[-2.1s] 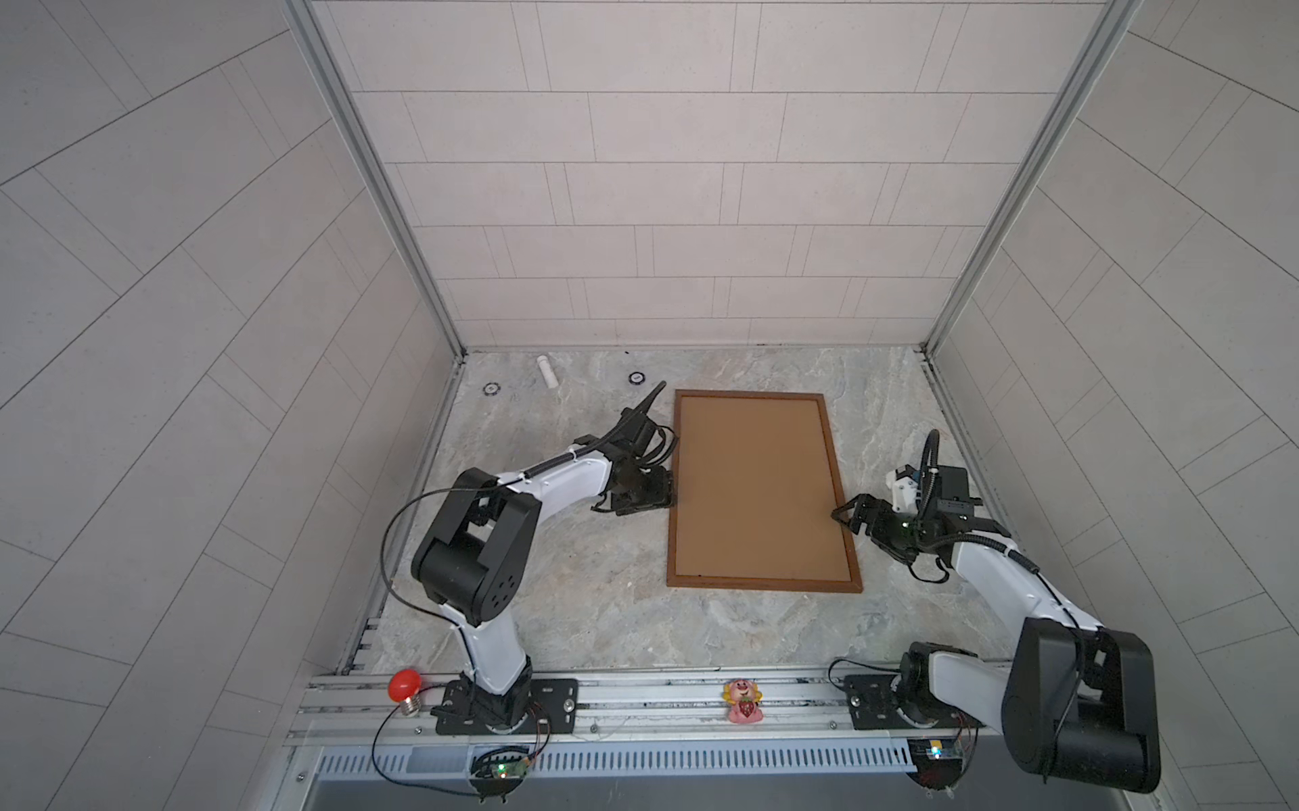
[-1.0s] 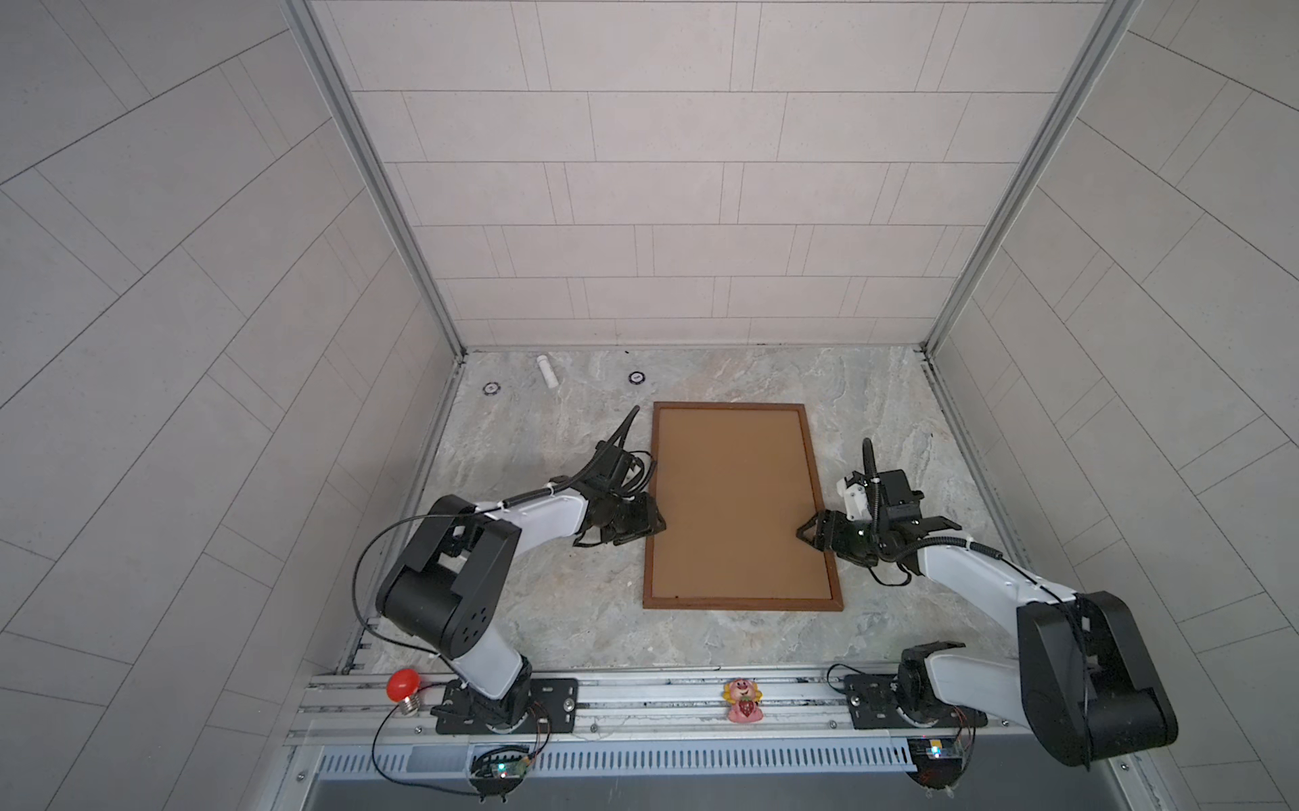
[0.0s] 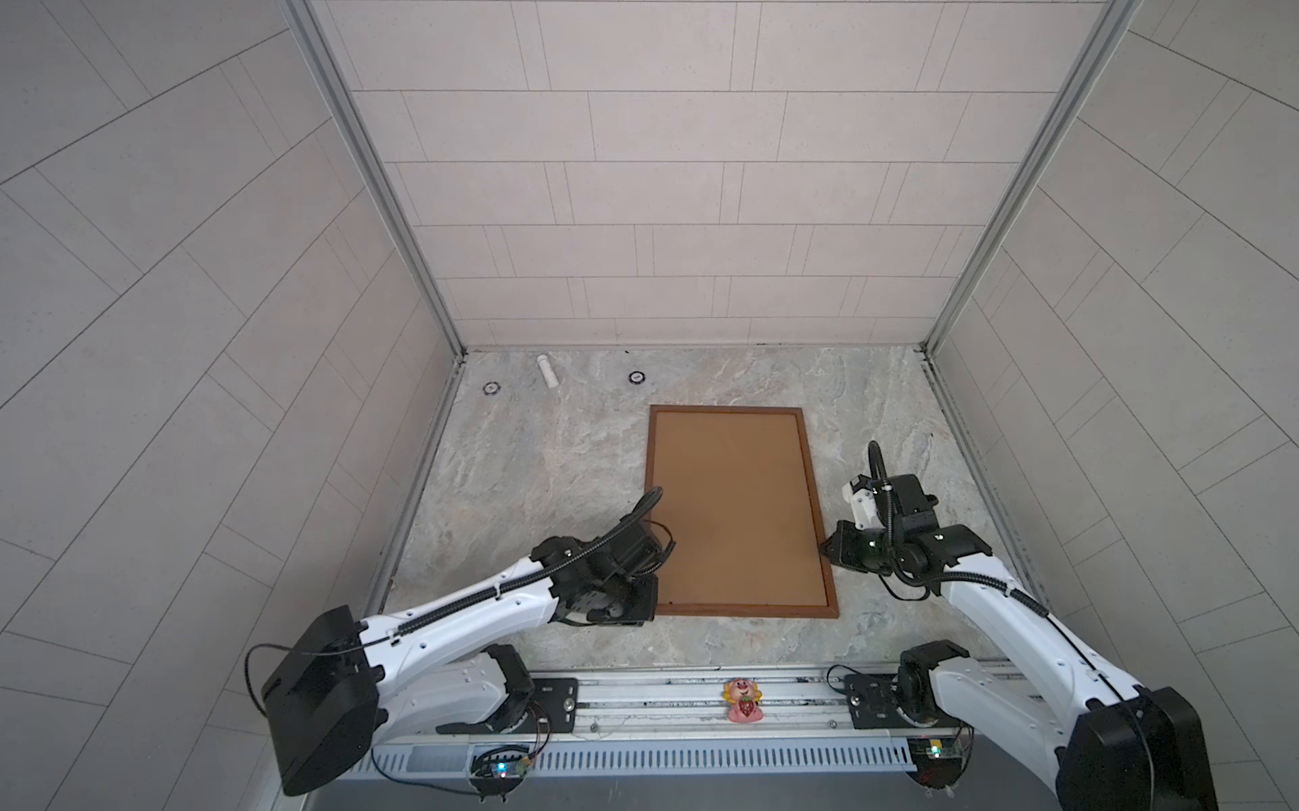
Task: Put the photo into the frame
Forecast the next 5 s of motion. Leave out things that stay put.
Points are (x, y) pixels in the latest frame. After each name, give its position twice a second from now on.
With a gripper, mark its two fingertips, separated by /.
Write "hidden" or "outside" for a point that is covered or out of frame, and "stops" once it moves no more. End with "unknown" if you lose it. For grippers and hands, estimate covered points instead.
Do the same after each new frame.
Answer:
left gripper: (649, 616)/(652, 608) (645, 608)/(647, 600) (640, 600)/(642, 592) (635, 592)/(637, 584) (634, 588)/(636, 580) (633, 590)/(635, 581) (633, 590)/(635, 582) (649, 603)/(651, 596) (667, 612)/(669, 606) stops
right gripper: (820, 551)/(818, 545) (821, 560)/(819, 554) (823, 569)/(821, 563) (824, 578)/(822, 572) (818, 578)/(817, 572) (814, 578)/(814, 572) (818, 574)/(817, 568) (816, 566)/(814, 560) (813, 561)/(811, 555) stops

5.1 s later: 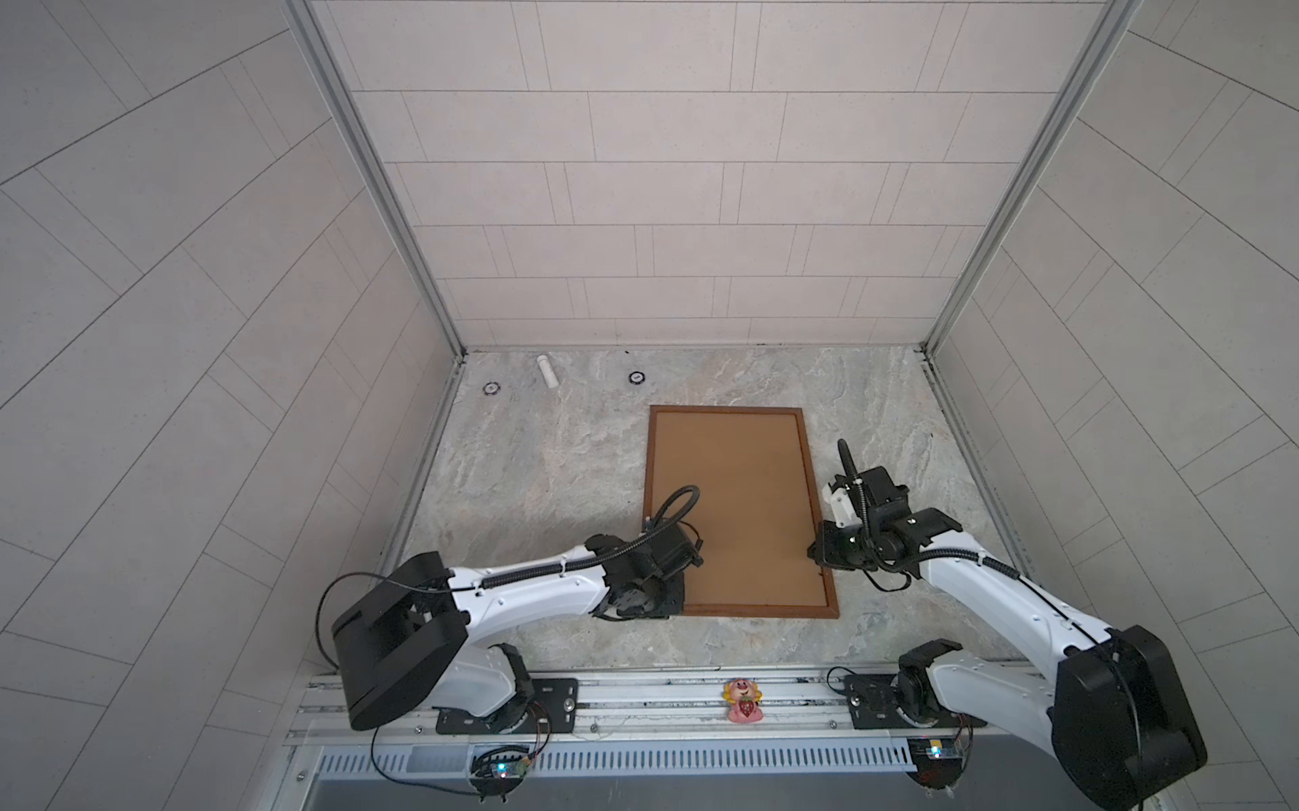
left gripper: (678, 612)/(680, 606) (680, 612)/(682, 606) (684, 611)/(686, 605) (683, 598)/(685, 592) (676, 572)/(678, 565) (672, 572)/(674, 566) (668, 572)/(670, 566) (668, 572)/(670, 566) (668, 571)/(670, 565) stops
right gripper: (808, 556)/(808, 549) (808, 556)/(808, 549) (808, 556)/(808, 549) (802, 560)/(802, 553) (788, 571)/(787, 563) (782, 623)/(778, 615) (772, 625)/(768, 616) (766, 618)/(762, 609) stops

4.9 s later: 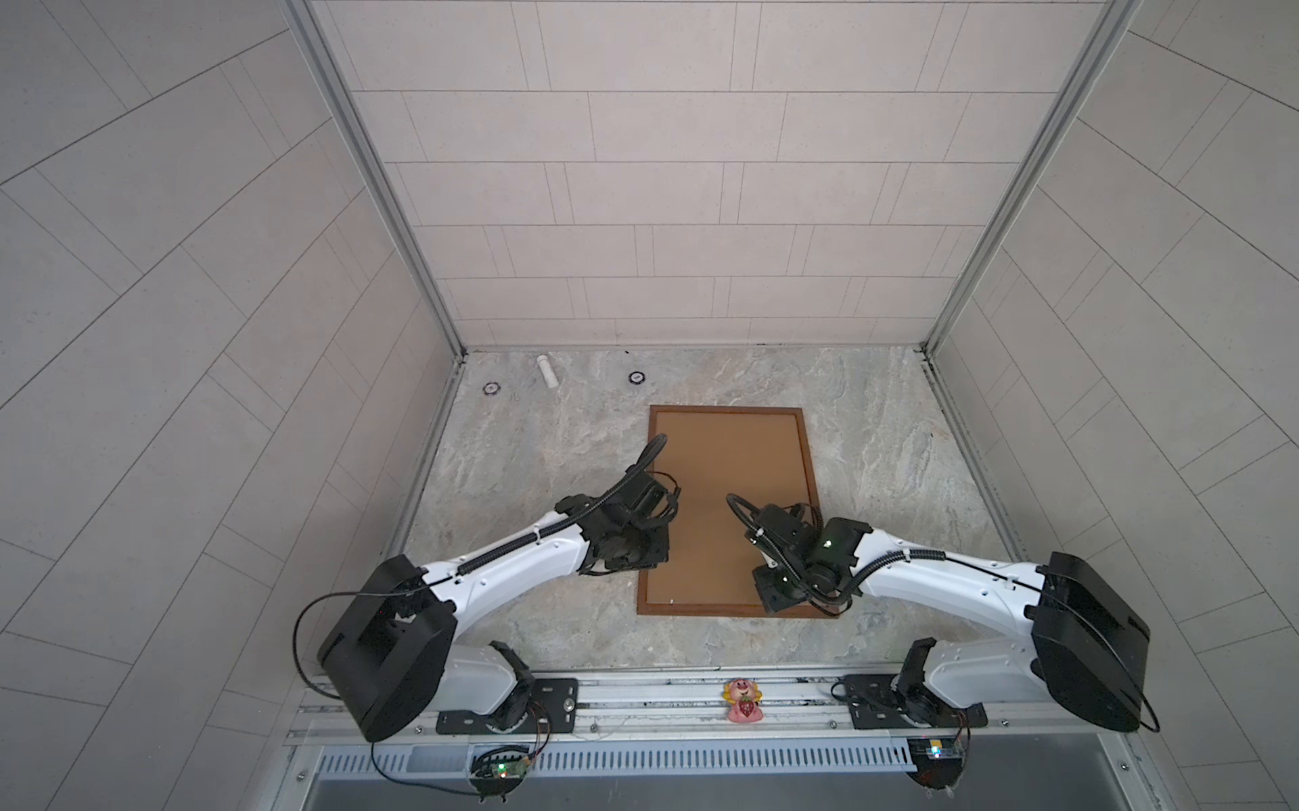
brown wooden picture frame: (731, 505) (731, 505) (731, 505) (731, 505) (731, 505) (731, 505) (729, 505) (722, 510) (703, 534) stops
left gripper: (662, 564)/(664, 558) (659, 561)/(661, 555) (658, 560)/(660, 554) (658, 560)/(660, 554) (643, 543)/(645, 537) (643, 508)/(645, 502) (648, 501)/(650, 495) (643, 508)/(645, 501) (624, 537)/(626, 531) (619, 529)/(621, 523) (634, 483)/(637, 478)
right gripper: (765, 608)/(761, 600) (766, 613)/(762, 605) (767, 616)/(763, 608) (766, 615)/(761, 607) (775, 592)/(771, 584) (800, 532)/(798, 526) (804, 513)/(802, 506) (800, 519)/(798, 513) (792, 555)/(789, 549) (793, 517)/(791, 511) (779, 481)/(777, 474)

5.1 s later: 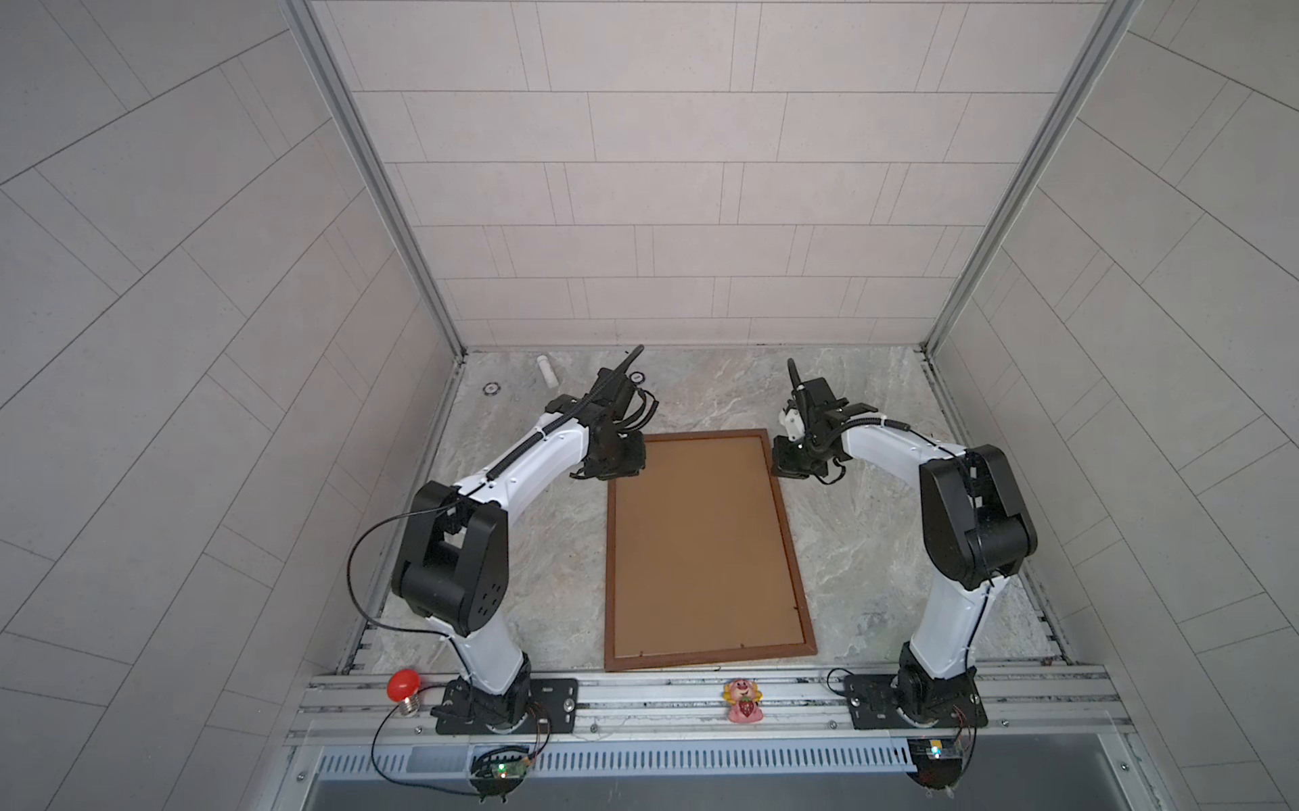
left gripper: (637, 472)/(641, 468) (645, 469)/(649, 465) (645, 477)/(649, 473) (645, 478)/(649, 474) (643, 478)/(647, 474) (654, 436)/(658, 432) (704, 424)/(710, 420) stops
right gripper: (775, 474)/(773, 468) (772, 471)/(770, 465) (768, 472)/(766, 466) (765, 472)/(762, 466) (761, 472)/(759, 466) (773, 454)/(771, 448) (796, 501)/(794, 495) stops

